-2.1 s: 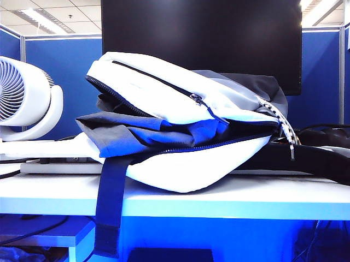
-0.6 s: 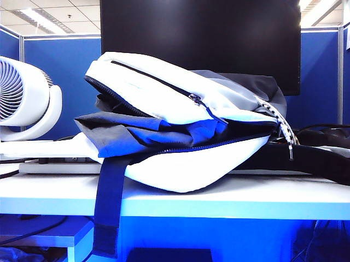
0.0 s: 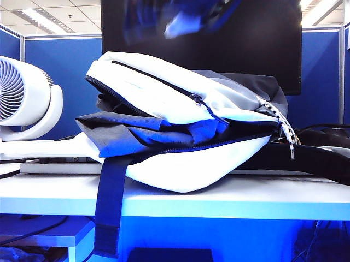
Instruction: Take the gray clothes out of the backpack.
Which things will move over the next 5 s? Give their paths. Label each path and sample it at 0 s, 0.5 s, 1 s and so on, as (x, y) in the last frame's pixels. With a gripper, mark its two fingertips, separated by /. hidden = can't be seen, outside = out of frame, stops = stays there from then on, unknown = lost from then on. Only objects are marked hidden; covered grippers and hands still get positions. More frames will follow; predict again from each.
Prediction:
white and gray backpack: (185, 123) (185, 125) (184, 128) (185, 119) (187, 113) (189, 111) (189, 109) (189, 110) (190, 110) (191, 111) (191, 113)
gray clothes: (152, 123) (152, 124) (152, 125) (153, 119) (154, 115) (155, 112) (155, 112) (156, 115) (150, 115) (124, 105) (74, 74)
robot's left gripper: outside outside outside outside outside (94, 56)/(125, 52) (139, 81)/(172, 84) (168, 95)/(198, 98) (184, 104)/(186, 104) (154, 71)/(156, 71) outside
robot's right gripper: (125, 32)/(168, 30) (124, 97)/(160, 79) (139, 102)/(166, 86) (158, 60)/(160, 59) (181, 29)/(183, 28) (188, 23)/(190, 22) (186, 18)/(188, 18) (176, 25)/(178, 25) (179, 26)/(181, 26) (198, 28)/(200, 28) (199, 37)/(201, 36)

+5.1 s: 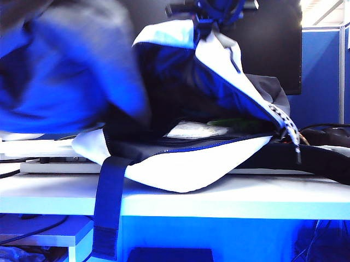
white and gray backpack: (191, 114) (190, 125) (189, 132) stops
gray clothes: (65, 68) (34, 75) (51, 101) (60, 109) (61, 106) stops
robot's left gripper: outside (38, 16)/(41, 16) (72, 86)/(75, 86) (60, 85)/(91, 86) (72, 64)/(98, 54) (46, 100)/(74, 91) outside outside outside outside outside
robot's right gripper: (198, 44)/(200, 44) (180, 76)/(188, 77) (167, 55)/(192, 61) outside outside outside outside outside outside (347, 2)/(347, 2) (345, 5)/(346, 5)

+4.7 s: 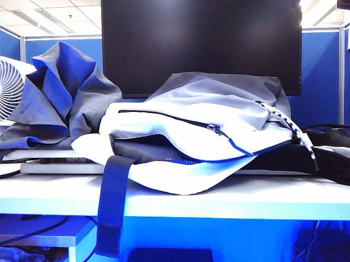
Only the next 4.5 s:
robot's right gripper: (345, 0)/(346, 0) (345, 5)/(346, 5) (345, 5)/(346, 5) (345, 5)/(346, 5) (345, 5)/(346, 5) (345, 5)/(346, 5) (345, 5)/(346, 5) outside outside outside

